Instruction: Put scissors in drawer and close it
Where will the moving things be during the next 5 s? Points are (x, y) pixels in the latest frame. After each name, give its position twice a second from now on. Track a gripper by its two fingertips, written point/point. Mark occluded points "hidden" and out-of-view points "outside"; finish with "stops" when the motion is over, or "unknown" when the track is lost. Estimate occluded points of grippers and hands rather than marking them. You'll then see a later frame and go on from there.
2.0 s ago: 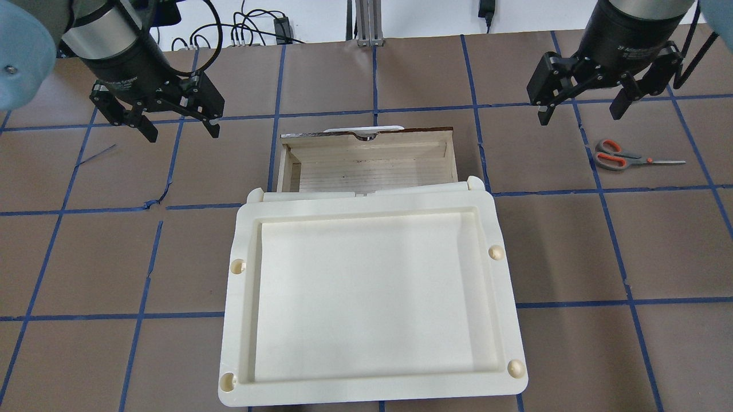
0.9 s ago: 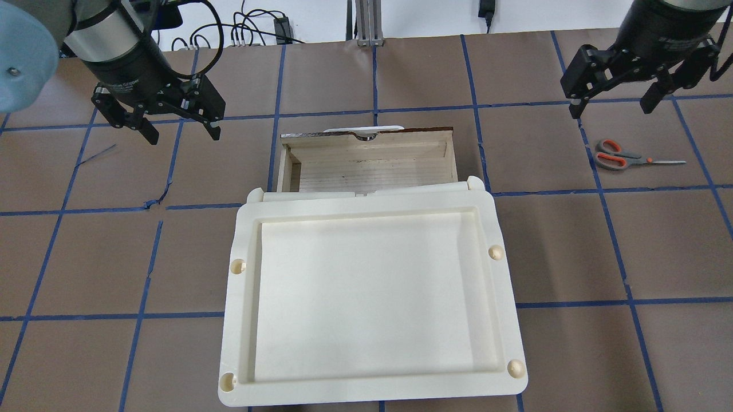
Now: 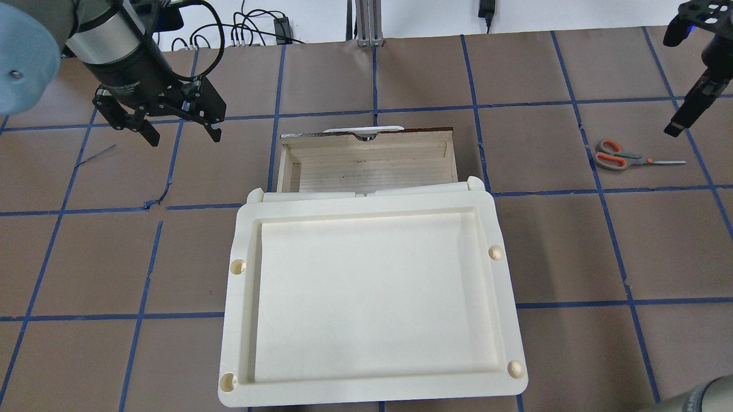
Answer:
orange and grey scissors: (633, 157) (633, 157) (633, 157) (633, 157) (633, 157) (633, 157) (633, 157) (633, 158) (628, 144) (616, 113) (575, 81)
robot's right gripper: (672, 128)/(696, 98) (675, 151)/(684, 117) (662, 172)/(662, 137) (656, 172)/(654, 138) (639, 175)/(635, 142) (641, 164)/(637, 133) (636, 171)/(633, 144) (637, 166)/(636, 150) (644, 153)/(644, 139) (637, 121)/(638, 106) (577, 93)/(579, 77)

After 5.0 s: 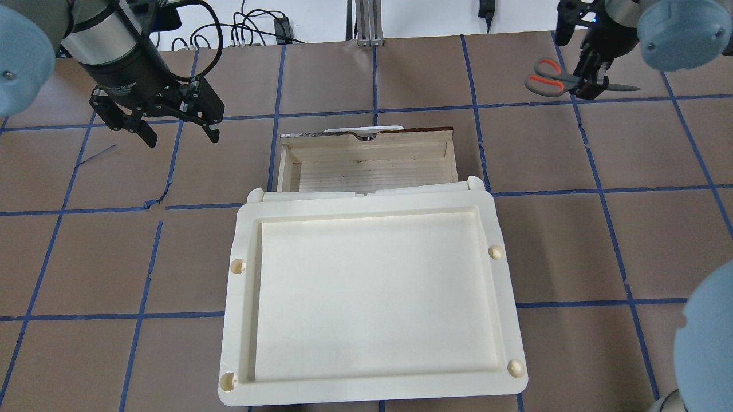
orange and grey scissors: (575, 81) (540, 77) (466, 83) (431, 95) (390, 116) (360, 138) (359, 149) (360, 157) (360, 159) (370, 179) (370, 179)
robot's left gripper: (157, 142)/(214, 137) (156, 142)/(214, 137) (156, 142)/(214, 137) (151, 142)/(208, 137) (139, 142)/(197, 136) stops
robot's right gripper: (578, 93)/(579, 77) (515, 90)/(516, 74) (468, 95)/(468, 78) (433, 107)/(433, 89) (392, 131)/(394, 114) (367, 152)/(368, 135) (369, 161)/(370, 144) (371, 169)/(372, 152) (371, 173)/(372, 156) (370, 176)/(372, 158) (374, 156)/(379, 119)

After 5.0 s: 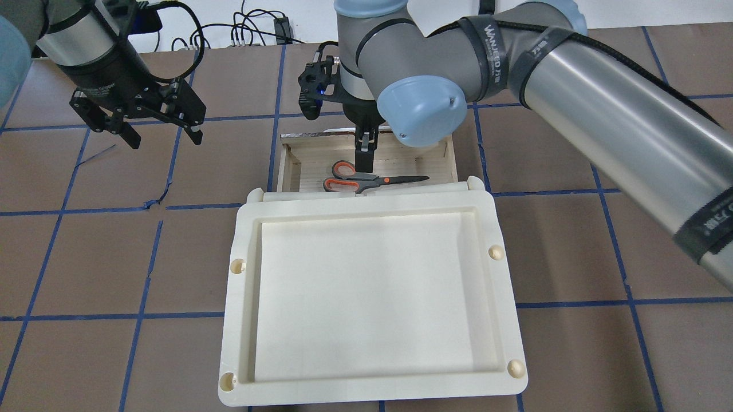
robot's left gripper: (140, 144)/(197, 139) (140, 143)/(197, 139) (143, 143)/(200, 139) (143, 145)/(200, 140) (137, 139)/(194, 134) (144, 145)/(200, 140) (152, 146)/(208, 140) (163, 148)/(219, 142) stops
robot's right gripper: (373, 156)/(379, 119) (460, 103)/(483, 60) (507, 92)/(556, 64) (505, 101)/(566, 88) (494, 109)/(558, 107) (495, 112)/(558, 110) (497, 111)/(558, 108) (499, 99)/(561, 98) (498, 91)/(561, 91) (497, 83)/(560, 86) (497, 84)/(559, 87)

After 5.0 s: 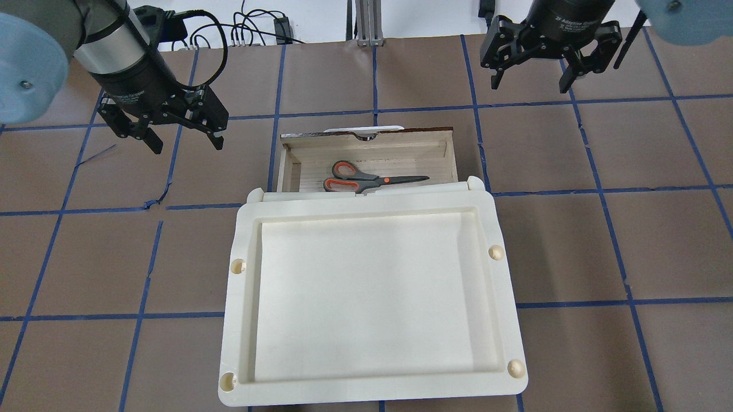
robot's left gripper: (163, 149)/(219, 144) (162, 149)/(218, 144) (163, 149)/(219, 145) (162, 149)/(218, 144) (161, 148)/(217, 143) (160, 148)/(216, 143) (160, 148)/(216, 143) (161, 150)/(217, 146) (161, 150)/(217, 145) (159, 148)/(216, 143) (159, 129)/(215, 125)

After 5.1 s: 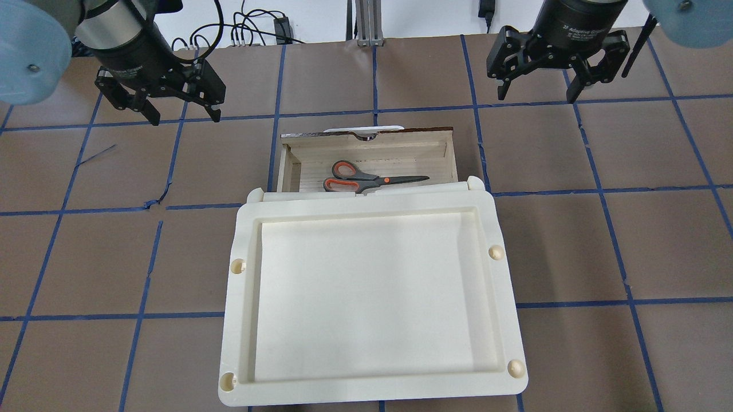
orange and grey scissors: (370, 179) (370, 179) (370, 179) (370, 179) (370, 179) (370, 179) (368, 180) (366, 183) (365, 190) (363, 196) hidden
wooden drawer with white handle: (366, 162) (366, 162) (366, 162) (366, 162) (366, 162) (366, 162) (365, 164) (363, 167) (361, 174) (360, 180) (360, 189)
robot's left gripper: (160, 121)/(215, 117) (202, 105)/(250, 101) (231, 101)/(272, 98) (247, 99)/(286, 94) (272, 119)/(311, 114) (265, 127)/(305, 124) (261, 133)/(302, 130) (259, 141)/(301, 139) (258, 150)/(300, 147) (255, 157)/(298, 154) (255, 171)/(298, 168)

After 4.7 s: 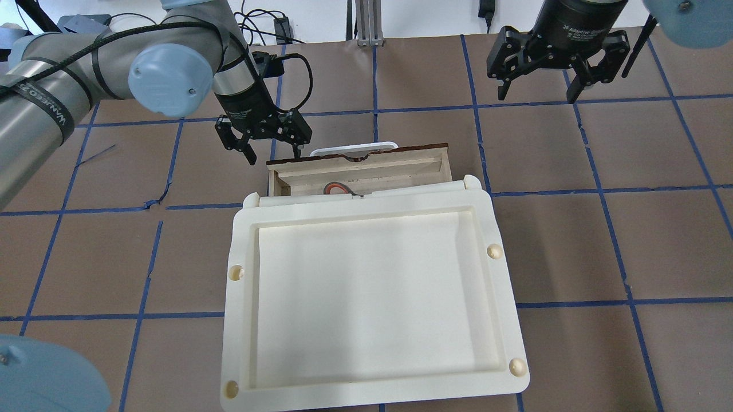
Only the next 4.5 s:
wooden drawer with white handle: (360, 182) (360, 194) (361, 205) (361, 213) (362, 222) hidden hidden hidden hidden hidden
robot's left gripper: (255, 163)/(298, 160) (255, 176)/(298, 172) (254, 186)/(298, 182) (253, 193)/(297, 189) (252, 199)/(297, 195) (251, 207)/(297, 201) (253, 210)/(299, 204) (254, 202)/(300, 196) (249, 164)/(294, 160) (241, 149)/(286, 146)

